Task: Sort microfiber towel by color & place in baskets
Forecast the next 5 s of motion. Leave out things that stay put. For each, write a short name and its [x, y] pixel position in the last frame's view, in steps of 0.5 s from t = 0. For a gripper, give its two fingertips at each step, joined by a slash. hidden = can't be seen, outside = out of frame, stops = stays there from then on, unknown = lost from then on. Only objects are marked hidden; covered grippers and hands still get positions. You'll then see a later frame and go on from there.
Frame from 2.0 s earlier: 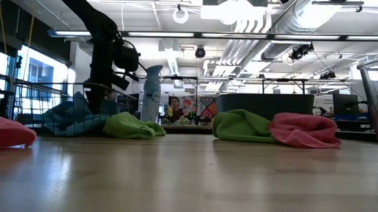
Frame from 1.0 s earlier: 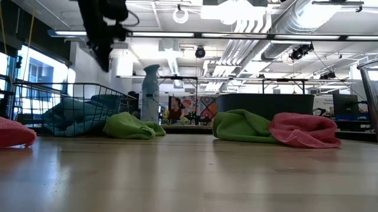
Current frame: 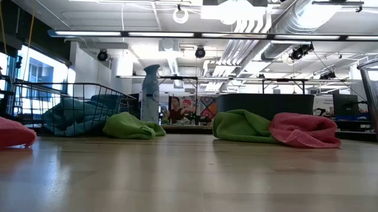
green microfiber towel: [133, 127] [133, 127] [133, 127] [133, 127] [133, 127] [133, 127] [133, 129] [132, 129] [158, 99] [189, 44] [181, 27]
robot's left gripper: outside outside outside [191, 1]/outside [151, 89]/[154, 89] [137, 112]/[137, 116] [129, 129]/[128, 133] [129, 133]/[129, 133] [163, 76]/[163, 76] outside outside
robot's right gripper: outside/[243, 2] outside outside outside outside outside outside outside outside outside outside

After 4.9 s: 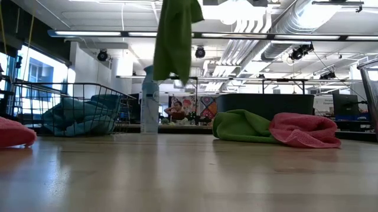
green microfiber towel: [175, 32] [205, 6] [196, 3] [196, 1] [198, 1] hidden hidden hidden [214, 1] [226, 0] [240, 0]

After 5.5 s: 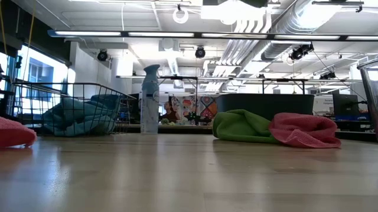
green microfiber towel: [255, 0] [267, 19] [269, 59] [267, 96] [267, 110] hidden hidden hidden hidden hidden hidden
robot's right gripper: outside outside [250, 48]/[250, 48] [255, 100]/[255, 100] [252, 118]/[252, 118] [250, 123]/[257, 125] [250, 103]/[264, 107] [251, 60]/[262, 70] [290, 63]/[298, 71] [295, 119]/[310, 125] [296, 130]/[309, 133]

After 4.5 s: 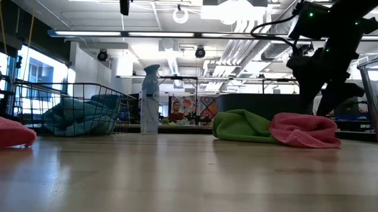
pink microfiber towel: [304, 131] [304, 125] [293, 106] [247, 39] [233, 7] [316, 0] hidden hidden hidden hidden hidden
robot's right gripper: [295, 119]/[310, 125] [296, 130]/[309, 133] [293, 87]/[293, 87] outside outside outside outside outside outside outside outside

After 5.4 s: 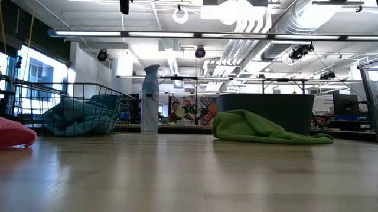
robot's right gripper: outside outside outside outside outside [318, 26]/[335, 44] [241, 27]/[250, 43] [230, 18]/[237, 35] [231, 18]/[237, 35] [234, 24]/[241, 40] [238, 31]/[245, 45]

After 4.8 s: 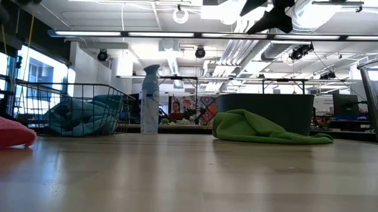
pink microfiber towel: [11, 133] [11, 133] [11, 134] [4, 86] hidden [25, 16] [45, 43] [51, 82] [66, 133] stops
blue microfiber towel: hidden hidden hidden hidden [71, 38] [2, 21] [19, 83] [41, 109] hidden hidden hidden
robot's left gripper: outside outside outside outside outside outside [28, 2]/[28, 2] [63, 12]/[56, 4] [53, 54]/[37, 39] outside [1, 105]/outside
robot's right gripper: [237, 29]/[244, 44] [238, 31]/[246, 45] [239, 32]/[246, 46] [238, 33]/[246, 46] [232, 23]/[239, 39] [232, 22]/[238, 37] [233, 23]/[239, 39] [235, 26]/[241, 41] stops

